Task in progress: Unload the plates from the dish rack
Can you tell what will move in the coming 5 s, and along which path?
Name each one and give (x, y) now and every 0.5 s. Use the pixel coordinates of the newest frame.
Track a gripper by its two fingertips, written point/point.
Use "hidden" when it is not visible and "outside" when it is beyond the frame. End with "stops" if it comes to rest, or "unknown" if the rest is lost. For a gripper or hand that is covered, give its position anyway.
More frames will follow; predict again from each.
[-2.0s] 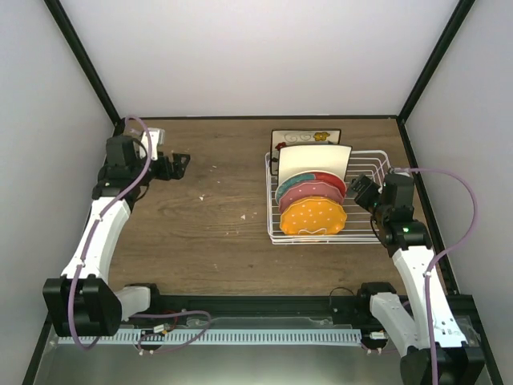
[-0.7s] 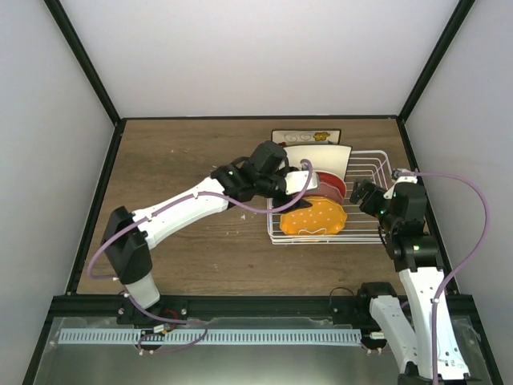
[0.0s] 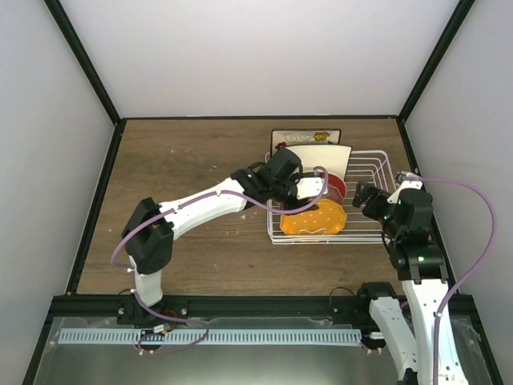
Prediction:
orange polka-dot plate: (313, 216) (313, 216) (313, 217) (313, 203) (299, 163) (205, 99) (198, 121) (218, 152) (222, 165) stops
robot's left gripper: (314, 195)/(316, 208) (315, 197)/(316, 203) (314, 197)/(315, 202) (310, 176)/(312, 181) (286, 141)/(289, 145) (175, 82)/(179, 82) (170, 148)/(172, 146) (194, 160)/(196, 158) (197, 163)/(199, 162) (194, 164)/(206, 155) (188, 141)/(206, 131)
robot's right gripper: (360, 183)/(390, 195) (362, 185)/(393, 198) (367, 185)/(397, 200) (370, 186)/(399, 202) (370, 188)/(398, 205) (368, 188)/(396, 205) (360, 184)/(387, 200) (362, 182)/(390, 198) (364, 182)/(392, 198) stops

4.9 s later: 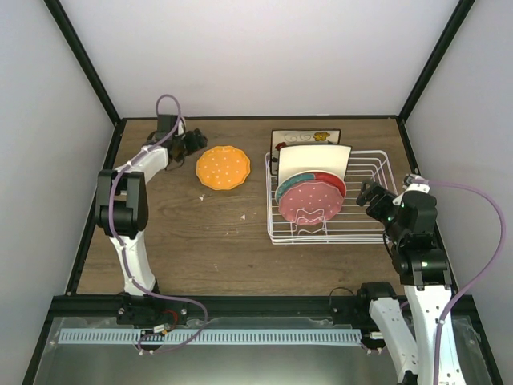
pink polka-dot plate: (311, 202) (311, 202) (311, 202) (311, 202) (311, 204) (311, 204) (310, 203) (316, 187) (291, 160) (215, 123) (206, 136)
robot's left gripper: (188, 149)/(206, 139) (272, 119)/(286, 136) (309, 171)/(312, 190) (313, 178)/(314, 195) (315, 180)/(316, 191) (315, 180)/(316, 184) (313, 180)/(314, 183) (313, 161)/(314, 164) (291, 113)/(293, 115) (149, 81)/(152, 80) (184, 151)/(185, 151)

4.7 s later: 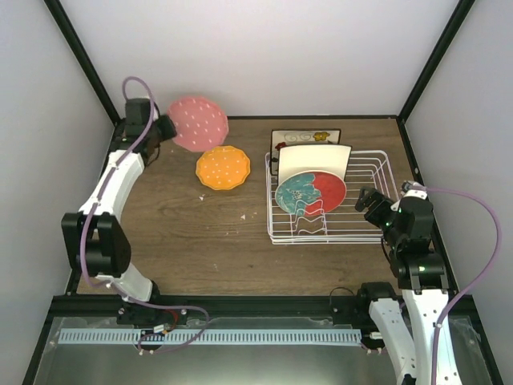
pink polka-dot plate: (197, 124) (213, 147) (224, 163) stops
red and teal plate: (311, 193) (311, 193) (311, 193) (311, 193) (311, 193) (311, 193) (311, 193) (311, 193) (311, 193) (311, 165) (228, 110)
robot's left gripper: (167, 123)/(169, 122) (190, 156)/(191, 155) (197, 163)/(199, 162) (196, 162)/(203, 159) (191, 142)/(208, 137) (289, 128)/(297, 142) (304, 161)/(307, 176) (309, 172)/(310, 181) (309, 172)/(309, 174) (301, 143)/(301, 145) (225, 61)/(226, 62)
robot's right gripper: (364, 187)/(392, 203) (365, 188)/(393, 204) (368, 188)/(397, 205) (369, 189)/(398, 205) (368, 188)/(398, 205) (366, 185)/(395, 200) (368, 188)/(398, 204) (370, 191)/(400, 207) (371, 193)/(400, 209) (370, 192)/(400, 209) (366, 193)/(394, 210)

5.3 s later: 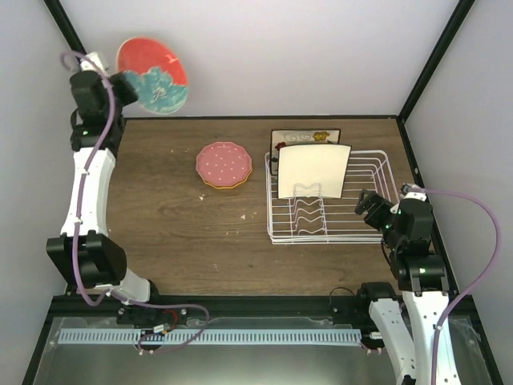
red and teal plate: (152, 75) (154, 131) (157, 161) (160, 163) (160, 160) stops
cream square plate: (313, 172) (313, 172) (313, 172) (313, 172) (313, 172) (313, 172) (313, 172) (313, 172) (315, 172) (316, 168) (296, 133)
robot's left gripper: (121, 76)/(123, 75) (123, 163)/(123, 162) (133, 169)/(133, 168) (137, 180)/(142, 168) (132, 169)/(141, 151) (151, 105)/(166, 93) (247, 108)/(258, 120) (277, 140)/(283, 155) (291, 153)/(292, 155) (291, 150)/(291, 151) (290, 116)/(290, 117)

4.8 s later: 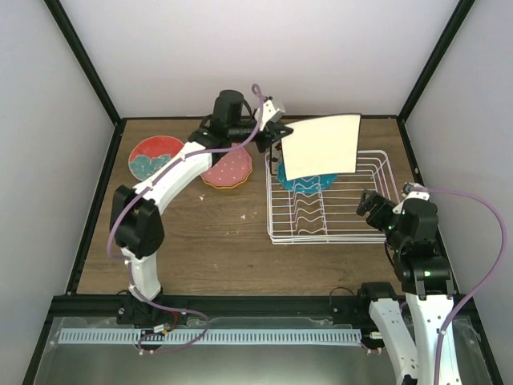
cream square plate: (321, 146) (248, 108) (204, 129) (193, 189) (187, 214) (189, 217) (191, 221) (191, 224) stops
robot's left gripper: (291, 129)/(291, 130) (228, 78)/(229, 78) (167, 147)/(168, 147) (158, 206)/(159, 205) (156, 223)/(156, 222) (158, 225)/(159, 223) (160, 239)/(166, 222) (160, 252)/(168, 226) (136, 250)/(147, 222) (125, 173)/(136, 146) (224, 111)/(235, 105)
robot's right gripper: (365, 191)/(394, 206) (363, 194)/(392, 209) (353, 191)/(381, 205) (344, 188)/(371, 199) (344, 188)/(372, 199) (346, 190)/(374, 201) (347, 192)/(375, 203) (348, 192)/(376, 203) (350, 194)/(379, 206) (352, 192)/(380, 205) (354, 190)/(383, 202)

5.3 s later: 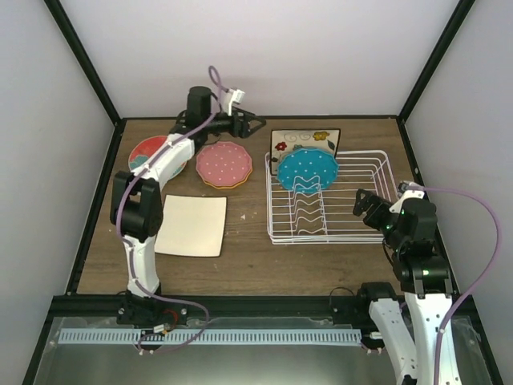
blue polka-dot plate: (308, 170) (308, 170) (308, 170) (311, 167) (314, 165) (315, 133) (250, 63) (187, 111) (210, 147) (222, 163) (223, 162)
robot's left gripper: (255, 117)/(265, 123) (292, 132)/(300, 148) (298, 145)/(304, 162) (303, 149)/(304, 152) (310, 149)/(311, 153) (315, 122)/(317, 126) (188, 31)/(193, 32) (163, 121)/(165, 120) (186, 156)/(188, 154) (196, 156)/(198, 155) (195, 156)/(203, 150)

